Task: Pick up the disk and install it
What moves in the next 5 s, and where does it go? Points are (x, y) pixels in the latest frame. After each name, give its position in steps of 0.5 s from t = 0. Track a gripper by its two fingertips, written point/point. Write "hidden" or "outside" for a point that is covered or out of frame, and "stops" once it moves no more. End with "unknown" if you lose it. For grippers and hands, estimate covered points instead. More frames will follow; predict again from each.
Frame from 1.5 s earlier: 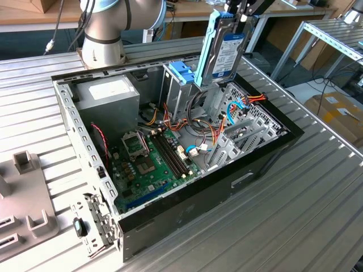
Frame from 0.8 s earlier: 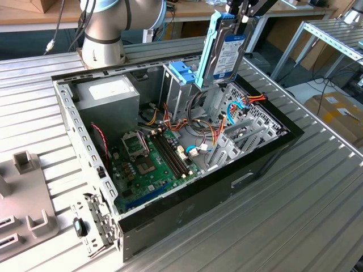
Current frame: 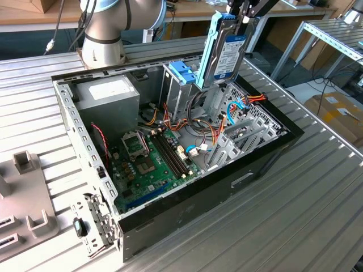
hard disk in blue caddy: (226, 50) (227, 51) (227, 51) (228, 52) (229, 52) (229, 53) (230, 54) (231, 55) (232, 56) stops
gripper: (232, 28)/(240, 33) (232, 28)/(240, 34) (233, 29)/(241, 34) (233, 29)/(242, 35) (234, 30)/(242, 36) (235, 30)/(243, 36) (235, 31)/(244, 37) (237, 32)/(245, 38) (238, 32)/(246, 38) (239, 34)/(248, 40) (240, 34)/(249, 41)

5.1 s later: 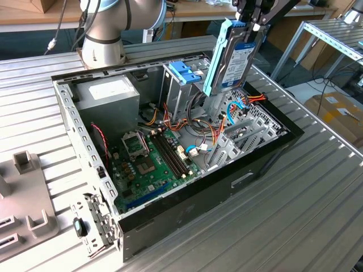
hard disk in blue caddy: (235, 58) (236, 59) (237, 60) (239, 61) (240, 63) (242, 64) (244, 66) (246, 67) (248, 70) (251, 73) (254, 75)
gripper: (240, 35)/(249, 41) (242, 35)/(250, 42) (243, 37)/(252, 43) (245, 38)/(254, 44) (247, 39)/(256, 46) (248, 41)/(258, 47) (250, 42)/(259, 49) (252, 44)/(262, 50) (255, 46)/(265, 52) (258, 48)/(268, 55) (262, 51)/(272, 58)

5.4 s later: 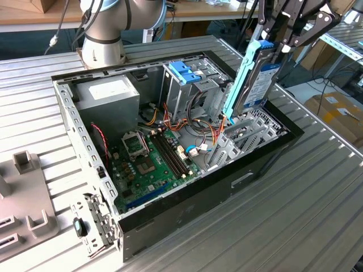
hard disk in blue caddy: (256, 78) (260, 81) (263, 83) (265, 84) (266, 86) (266, 86) (266, 87) (264, 90) (263, 92) (260, 94) (257, 95)
gripper: (267, 54)/(277, 62) (271, 58)/(282, 65) (274, 60)/(285, 67) (276, 61)/(286, 69) (277, 62)/(288, 70) (277, 62)/(288, 70) (277, 62)/(288, 70) (276, 65)/(287, 73) (274, 70)/(284, 77) (271, 70)/(281, 77) (268, 72)/(278, 80)

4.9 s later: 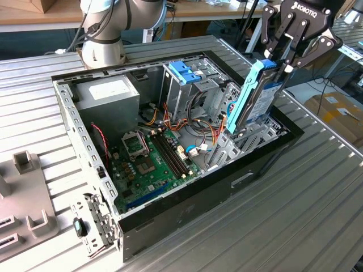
hard disk in blue caddy: (258, 95) (257, 95) (256, 96) (256, 96) (256, 97) (256, 97) (255, 98) (254, 100) (254, 101) (252, 105) (250, 108)
gripper: (268, 72)/(279, 79) (268, 72)/(278, 80) (267, 73)/(278, 81) (267, 74)/(277, 82) (267, 75)/(277, 83) (267, 75)/(277, 83) (267, 76)/(277, 83) (266, 77)/(275, 85) (264, 80)/(274, 88) (262, 84)/(272, 91) (260, 87)/(270, 94)

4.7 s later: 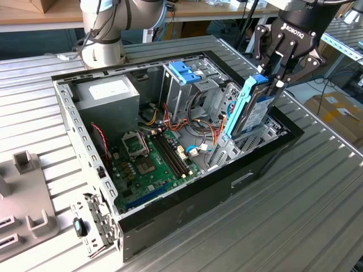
hard disk in blue caddy: (251, 106) (250, 109) (248, 113) (246, 117) (244, 120) (242, 124) (241, 127) (240, 130) (238, 135) (234, 142) (233, 146)
gripper: (262, 84)/(271, 92) (260, 88)/(269, 96) (257, 92)/(266, 100) (255, 97)/(264, 104) (253, 100)/(261, 108) (250, 104)/(259, 112) (248, 108)/(256, 116) stops

